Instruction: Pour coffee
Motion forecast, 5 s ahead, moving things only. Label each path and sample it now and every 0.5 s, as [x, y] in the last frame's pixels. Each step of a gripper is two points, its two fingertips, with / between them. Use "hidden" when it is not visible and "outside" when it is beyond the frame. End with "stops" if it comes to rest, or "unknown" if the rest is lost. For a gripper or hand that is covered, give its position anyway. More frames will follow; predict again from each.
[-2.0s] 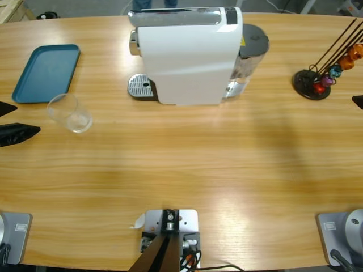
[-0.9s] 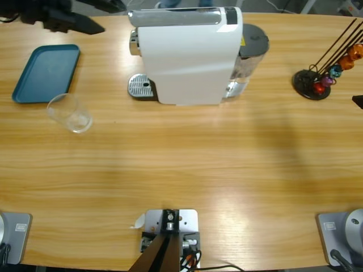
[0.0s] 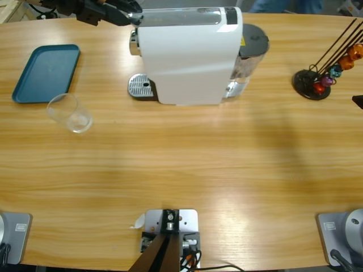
chrome coffee machine lever: [175, 18] [175, 18] [176, 16] [192, 5] [200, 5] [209, 6] [213, 7] stops
robot's left gripper: [121, 5]/[123, 3] [120, 0]/[120, 0] outside outside outside [15, 65]/[35, 104] [29, 55]/[50, 93] [32, 57]/[53, 94] [34, 58]/[55, 94] stops
robot's right gripper: outside outside outside outside outside [354, 64]/outside [356, 57]/outside [359, 57]/outside [362, 58]/[362, 58] [339, 55]/outside [344, 55]/outside

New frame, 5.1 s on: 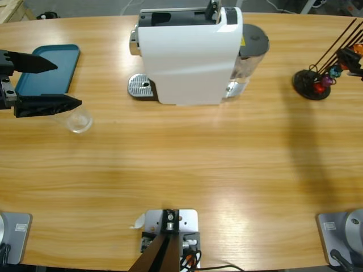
orange coffee capsule: [356, 52] [356, 52] [356, 52] [356, 50] [337, 91] [322, 125] [322, 132] stops
robot's left gripper: [35, 58]/[56, 95] [35, 59]/[56, 95] [39, 62]/[59, 98] [41, 63]/[60, 100] [44, 69]/[63, 106] [45, 71]/[64, 107] [49, 74]/[68, 110] [55, 79]/[74, 114] [56, 83]/[75, 117] [56, 86]/[75, 121] [56, 87]/[75, 122]
robot's right gripper: [345, 55]/outside [345, 57]/outside [353, 57]/outside [356, 56]/outside [346, 56]/outside [349, 56]/outside [347, 59]/outside [351, 99]/outside [321, 118]/[352, 121] [322, 125]/[348, 131] [324, 129]/[346, 135]

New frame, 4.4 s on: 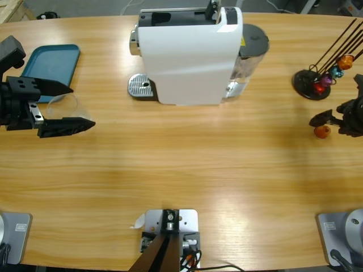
orange coffee capsule: [322, 132] [322, 132] [321, 132] [321, 132] [322, 132] [322, 131] [321, 131] [320, 130] [307, 101] [252, 41] [195, 11]
robot's left gripper: [56, 84]/[75, 118] [56, 87]/[75, 122] [56, 87]/[75, 122] [56, 88]/[75, 122] [56, 90]/[75, 124] [57, 91]/[75, 125] [57, 90]/[75, 123] [57, 91]/[76, 125] [56, 92]/[74, 126] [40, 89]/[58, 125] [37, 92]/[54, 129]
robot's right gripper: [320, 123]/[346, 129] [322, 128]/[346, 135] [324, 129]/[346, 136] [325, 128]/[338, 132] [324, 130]/[333, 133] [320, 129]/[336, 134] [320, 128]/[335, 132] [325, 129]/[329, 130] [319, 102]/[319, 102] [261, 23]/[261, 23] outside

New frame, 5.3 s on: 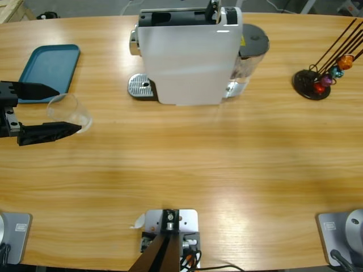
orange coffee capsule: hidden hidden [143, 10] [145, 11] [150, 12] [144, 14] [141, 15] stops
robot's left gripper: [39, 87]/[57, 123] [40, 87]/[58, 123] [40, 87]/[58, 123] [40, 87]/[58, 123] [40, 87]/[58, 123] [40, 87]/[58, 123] [44, 87]/[62, 122] [44, 89]/[62, 124] [44, 89]/[62, 124] [44, 90]/[62, 125] [45, 93]/[63, 127]
robot's right gripper: outside outside [153, 11]/[153, 11] [153, 18]/[153, 18] [152, 28]/[165, 9] [149, 37]/[170, 6] [148, 17]/outside outside [117, 10]/outside [132, 9]/outside [133, 4]/outside

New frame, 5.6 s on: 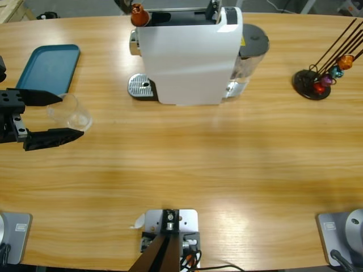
orange coffee capsule: [140, 15] [147, 14] [154, 14] [160, 13] [163, 12] stops
robot's right gripper: [128, 14]/outside [128, 15]/outside [141, 13]/outside [152, 14]/outside [152, 19]/outside outside [155, 20]/outside [156, 16]/outside [158, 9]/[163, 1] [155, 12]/[160, 4] [153, 19]/outside

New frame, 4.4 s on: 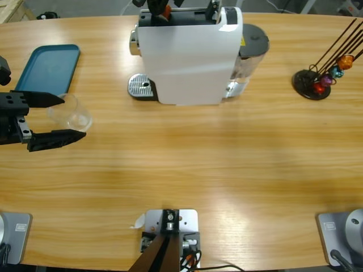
robot's right gripper: [155, 11]/[159, 4] [153, 17]/outside [151, 26]/[165, 4] [155, 22]/[168, 2] [160, 13]/[166, 4] [159, 1]/[159, 1] outside outside [162, 6]/[162, 6] [150, 10]/[169, 11] [132, 9]/[184, 12]

